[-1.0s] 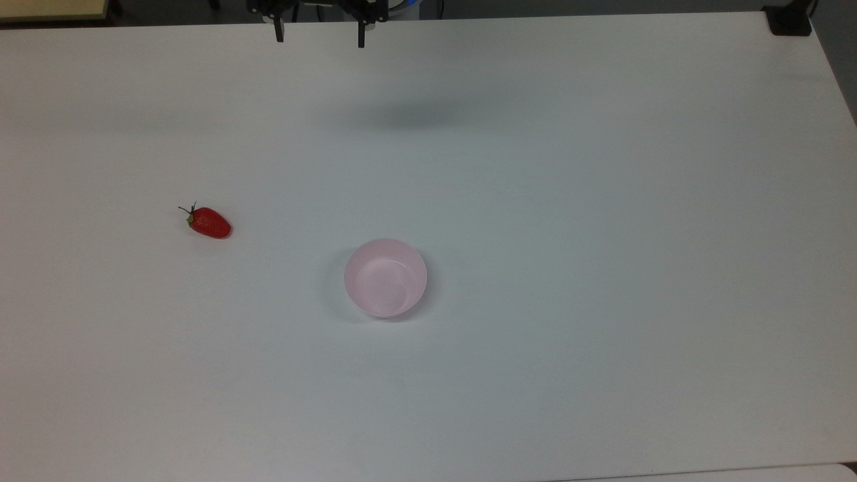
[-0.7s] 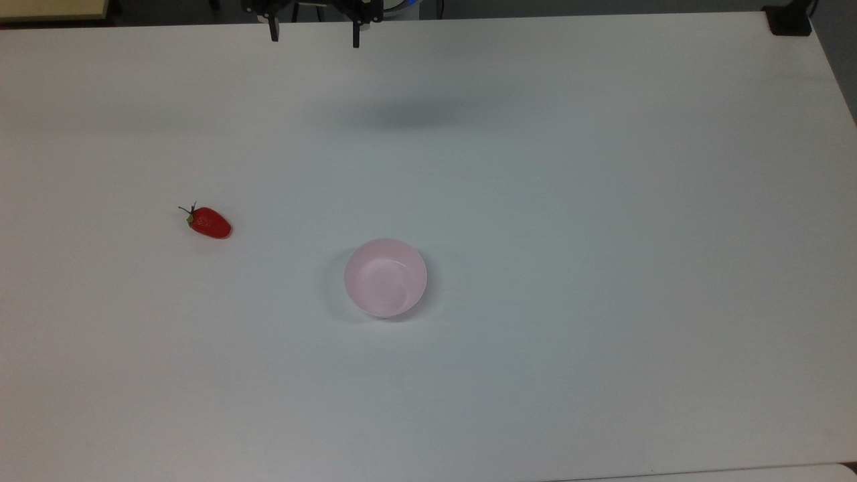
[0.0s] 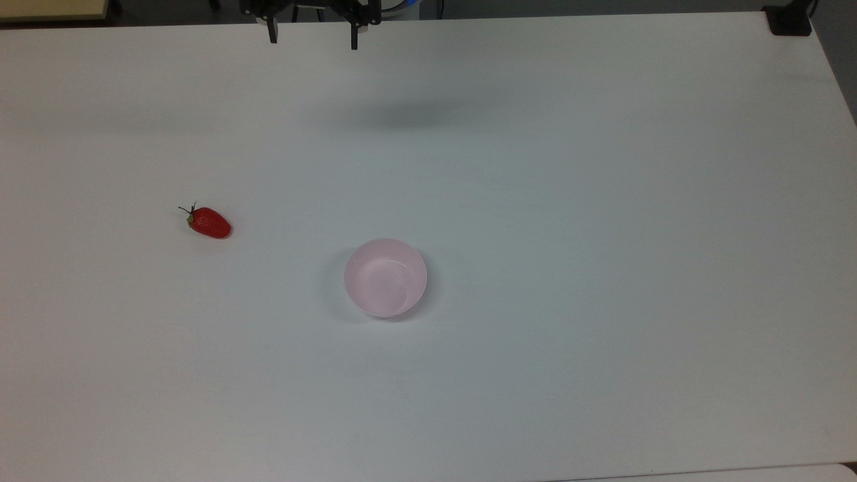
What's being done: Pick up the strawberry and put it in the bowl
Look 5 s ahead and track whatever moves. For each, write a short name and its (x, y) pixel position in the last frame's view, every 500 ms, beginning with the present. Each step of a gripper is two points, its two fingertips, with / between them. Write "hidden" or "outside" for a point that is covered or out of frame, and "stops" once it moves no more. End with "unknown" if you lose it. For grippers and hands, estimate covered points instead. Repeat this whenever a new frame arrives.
red strawberry: (208, 222) (208, 222) (208, 222) (208, 222) (208, 222) (208, 222) (230, 225) (280, 233) (335, 243) (374, 269) (400, 292)
gripper: (279, 38)/(351, 45) (252, 63)/(323, 71) (205, 128)/(275, 126) (191, 198)/(249, 173) (196, 238)/(241, 210) (192, 236)/(227, 212) (200, 235)/(226, 220) (270, 237)/(301, 234) (319, 245)/(351, 250) (352, 265)/(389, 273) (334, 229)/(397, 241)

